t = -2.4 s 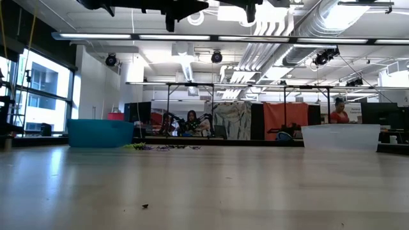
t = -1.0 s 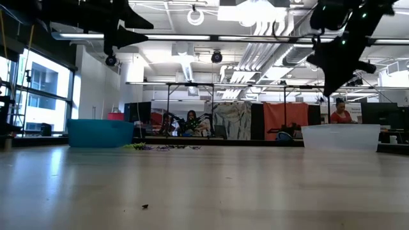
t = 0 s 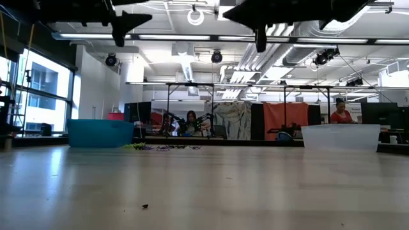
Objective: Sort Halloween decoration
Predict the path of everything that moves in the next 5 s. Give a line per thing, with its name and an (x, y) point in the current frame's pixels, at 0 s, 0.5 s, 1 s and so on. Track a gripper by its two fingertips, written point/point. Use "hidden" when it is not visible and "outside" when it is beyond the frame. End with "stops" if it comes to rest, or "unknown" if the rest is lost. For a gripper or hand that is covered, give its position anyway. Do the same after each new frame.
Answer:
robot's left gripper: (153, 15)/outside outside outside outside outside outside (203, 10)/(203, 10) outside outside outside outside
robot's right gripper: (222, 14)/(222, 14) outside outside outside outside outside (230, 9)/(232, 19) (244, 34)/(249, 48) (245, 42)/(252, 54) stops

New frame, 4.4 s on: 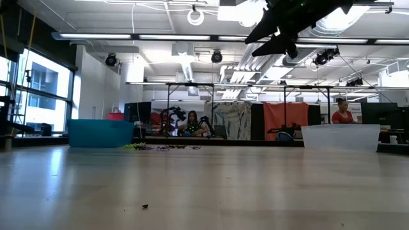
robot's left gripper: outside outside outside (87, 14)/outside (182, 26)/(186, 15) stops
robot's right gripper: (245, 44)/(252, 55) (245, 43)/(252, 55) (245, 43)/(252, 54) (240, 29)/(245, 43) (240, 16)/(243, 35) (389, 25)/(399, 60) outside outside outside outside outside

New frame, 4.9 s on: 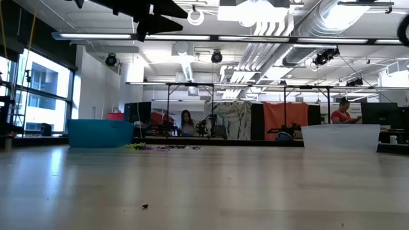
robot's left gripper: (183, 28)/(187, 17) (182, 30)/(187, 20) (189, 7)/outside outside outside outside outside outside (159, 15)/(159, 15) outside outside
robot's right gripper: outside outside (282, 1)/(282, 1) outside outside outside outside outside (247, 33)/(248, 41) (293, 80)/(290, 88) (287, 79)/(284, 91)

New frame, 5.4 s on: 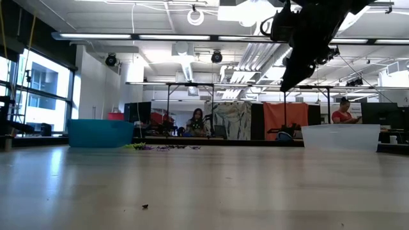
robot's left gripper: outside outside outside (132, 14)/(131, 2) (180, 4)/outside (176, 78)/(182, 75) (168, 134)/(174, 134) (168, 145)/(174, 144) (164, 151)/(167, 151) (168, 139)/(168, 139) (172, 119)/(172, 119)
robot's right gripper: (285, 80)/(283, 91) (284, 80)/(282, 90) (268, 58)/(265, 74) outside/(223, 10) outside/(222, 8) (222, 16)/(226, 29) (224, 26)/(230, 41) stops

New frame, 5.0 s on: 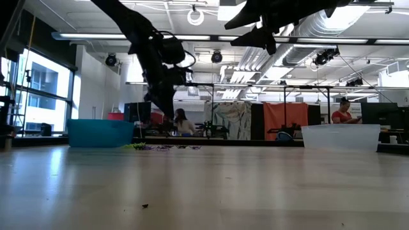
small black plastic spider: (167, 146) (167, 146) (167, 146) (169, 129) (175, 95) (192, 6) (194, 2) hidden hidden hidden hidden
robot's left gripper: (172, 119)/(172, 119) (163, 140)/(169, 139) (163, 147)/(168, 147) (161, 146)/(161, 146) (172, 104)/(172, 104) (192, 13)/(192, 13) (193, 5)/(193, 5) outside outside outside outside
robot's right gripper: (225, 29)/(231, 44) (225, 29)/(231, 44) (226, 31)/(232, 46) (226, 32)/(232, 47) (227, 33)/(233, 48) (221, 3)/(223, 21) outside/(221, 10) (222, 3)/(223, 20) (223, 16)/(226, 31) (226, 24)/(229, 38) (226, 30)/(231, 43)

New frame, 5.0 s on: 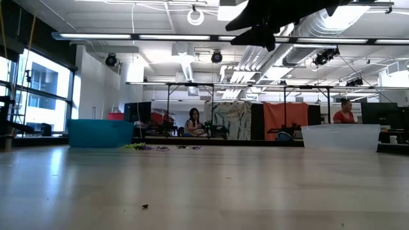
robot's left gripper: outside outside (134, 9)/outside (170, 20)/(174, 12) (168, 27)/(172, 20) (167, 29)/(171, 22) (167, 29)/(171, 23) (165, 34)/(169, 27) stops
robot's right gripper: (226, 30)/(231, 43) (225, 25)/(229, 40) (222, 9)/(224, 25) outside/(249, 22) outside outside outside outside outside outside outside

